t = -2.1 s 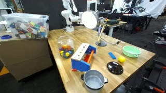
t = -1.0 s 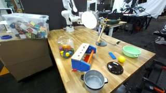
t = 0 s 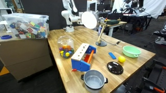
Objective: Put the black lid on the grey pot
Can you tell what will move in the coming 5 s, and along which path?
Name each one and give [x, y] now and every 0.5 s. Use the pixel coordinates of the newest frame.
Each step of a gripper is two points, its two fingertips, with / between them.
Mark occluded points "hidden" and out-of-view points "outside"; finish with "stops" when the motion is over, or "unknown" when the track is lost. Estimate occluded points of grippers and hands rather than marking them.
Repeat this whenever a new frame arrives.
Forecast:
black robot gripper: [132, 7]/[139, 7] [131, 8]/[138, 9] [126, 11]/[134, 12] [122, 12]/[130, 15] [122, 13]/[130, 16] [121, 19]/[131, 21] [121, 23]/[132, 25] [117, 26]/[128, 28] [114, 35]/[124, 33] [115, 43]/[124, 39] [115, 49]/[125, 45]

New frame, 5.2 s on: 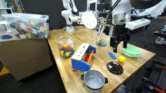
black robot gripper: [115, 52]/[125, 48] [113, 51]/[123, 47] [110, 52]/[120, 48] [109, 56]/[118, 52] [110, 59]/[119, 55] [111, 63]/[120, 58] [111, 66]/[122, 62] [112, 68]/[122, 64] [113, 68]/[119, 65] [114, 67]/[117, 65] [116, 64]/[118, 63]

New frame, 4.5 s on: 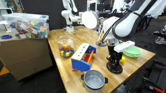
black lid: [115, 67] [116, 65] [117, 59] [113, 56] [113, 56] [105, 65] [97, 73] [96, 75] [94, 78] [92, 80] [91, 81]
grey pot: [94, 81] [94, 81] [94, 81] [94, 81] [94, 81] [94, 81] [94, 81] [94, 81] [94, 81] [92, 81] [91, 82]
black robot gripper: [114, 67]/[117, 65] [116, 64]/[118, 63] [118, 58]/[120, 57] [114, 56]/[115, 54] [114, 56]/[115, 54] [107, 65]/[109, 63] [99, 73]/[100, 71] [98, 75]/[99, 73] [96, 78]/[97, 75] [93, 79]/[95, 77] [92, 80]/[94, 78]

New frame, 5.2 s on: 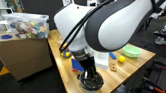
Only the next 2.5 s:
black robot gripper: [93, 80]/[94, 78] [92, 78]/[93, 76] [90, 79]/[93, 76] [89, 80]/[93, 76] [87, 78]/[93, 70] [85, 76]/[94, 62]

